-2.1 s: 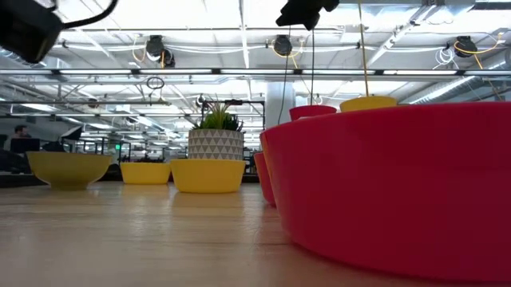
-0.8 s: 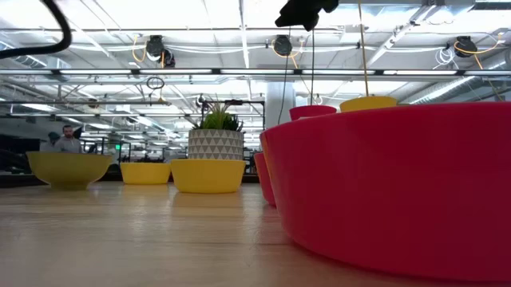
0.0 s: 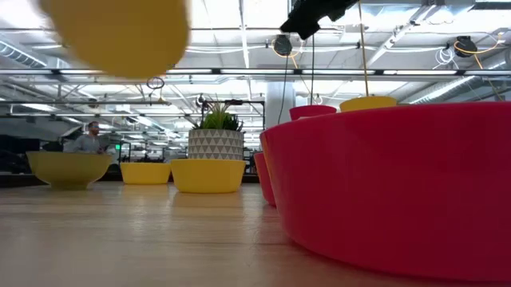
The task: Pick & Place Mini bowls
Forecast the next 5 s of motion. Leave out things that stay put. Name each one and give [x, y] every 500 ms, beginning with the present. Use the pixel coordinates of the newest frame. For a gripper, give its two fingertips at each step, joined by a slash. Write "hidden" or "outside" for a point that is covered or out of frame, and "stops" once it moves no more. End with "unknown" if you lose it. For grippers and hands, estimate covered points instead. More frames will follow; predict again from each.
yellow mini bowl: [118, 22] [198, 0] hidden hidden hidden hidden hidden hidden hidden hidden hidden
robot's right gripper: [294, 19]/[285, 28] outside outside outside outside outside outside outside outside outside outside

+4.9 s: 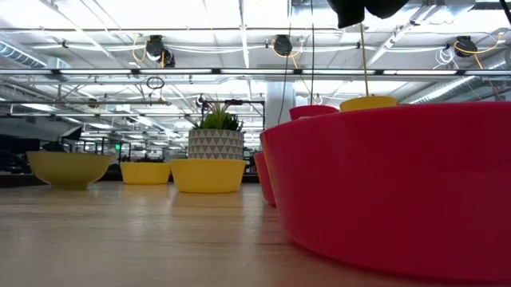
yellow mini bowl: hidden hidden hidden hidden hidden hidden hidden hidden [298, 0] [319, 34] [357, 72]
robot's left gripper: outside outside outside outside outside outside outside outside outside outside [256, 11]/outside
robot's right gripper: outside outside outside outside outside outside outside outside outside [325, 22]/[325, 22] [350, 71]/[350, 71]

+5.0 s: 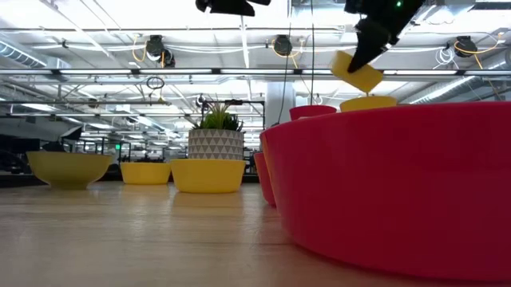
yellow mini bowl: [357, 72] [364, 81] [371, 91] [372, 92] [373, 96] stops
robot's left gripper: [256, 11]/outside [254, 17]/[267, 6] [252, 20]/[265, 10] [252, 20]/[265, 9] [252, 20]/[265, 9] [251, 26]/[264, 17] [246, 37]/[259, 30] [245, 43]/[259, 29] [245, 43]/[259, 29] [244, 45]/[258, 30] [243, 49]/[256, 31]
robot's right gripper: [350, 71]/[350, 71] [356, 89]/[356, 89] [359, 90]/[359, 90] [363, 93]/[363, 93] [359, 89]/[362, 87] [354, 59]/[356, 58] outside/[413, 13] outside outside outside/[353, 4] outside

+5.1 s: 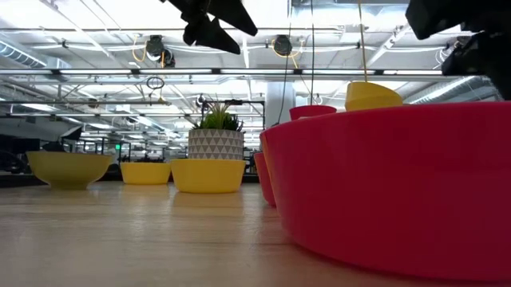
yellow bowl with patterned interior: hidden hidden hidden hidden hidden hidden [430, 11] [360, 10] [363, 46] [372, 72] [376, 81]
robot's left gripper: [242, 51]/[255, 33] [239, 54]/[252, 37] [239, 54]/[252, 37] [239, 54]/[252, 37] [239, 53]/[252, 37] [239, 53]/[252, 37] [240, 53]/[252, 37] [239, 53]/[251, 38] [235, 59]/[246, 45] [232, 61]/[243, 48] [231, 63]/[241, 50]
robot's right gripper: outside outside outside outside outside outside [370, 13]/[370, 13] [355, 10]/[355, 10] [385, 53]/[385, 53] [383, 74]/[383, 74] [388, 80]/[389, 80]

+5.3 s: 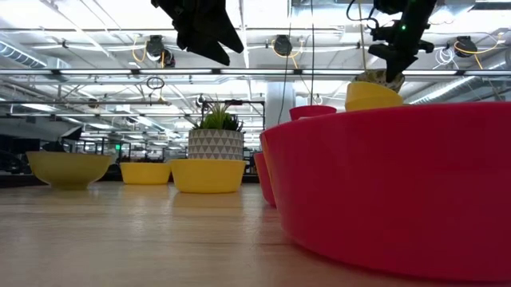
yellow bowl with patterned interior: [378, 85] [382, 88] [385, 91] [384, 92] [386, 100] [396, 106] stops
robot's left gripper: [231, 63]/[241, 50] [231, 63]/[241, 50] [231, 63]/[241, 51] [231, 63]/[241, 51] [229, 65]/[239, 53] [229, 65]/[239, 53] [229, 65]/[238, 54] [232, 62]/[234, 36] [198, 55]/[172, 17] [205, 88]/[184, 66] [202, 90]/[190, 64]
robot's right gripper: [389, 80]/[389, 80] [392, 84]/[392, 84] [394, 86]/[394, 86] [393, 86]/[394, 86] [395, 93]/[396, 93] [392, 93]/[395, 92] [390, 91]/[396, 89] [355, 59]/[359, 62] [329, 37]/[329, 43] [359, 60]/[352, 65] [376, 106]/[360, 106]

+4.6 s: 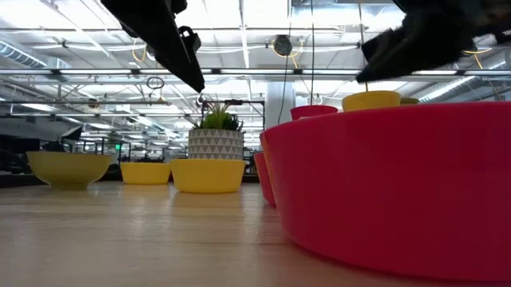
red mini bowl: [307, 180] [307, 180] [307, 180] [304, 170] [295, 143] [285, 116] [292, 84] [301, 64] [313, 84] [308, 91] [308, 90]
robot's left gripper: [204, 89]/[185, 66] [210, 87]/[199, 59] [270, 118]/[232, 131] [281, 154]/[248, 170] [262, 180]/[254, 184] [278, 130]/[277, 130] [298, 78]/[298, 78] [309, 61]/[309, 61] [322, 78]/[322, 78] [317, 85]/[317, 85] [317, 85]/[317, 85]
robot's right gripper: [368, 73]/[359, 77] [381, 114]/[363, 113] [387, 91]/[369, 95] [386, 93]/[369, 97] [385, 93]/[368, 97] [375, 92]/[360, 95] [351, 98]/[342, 96] [341, 88]/[336, 89] stops

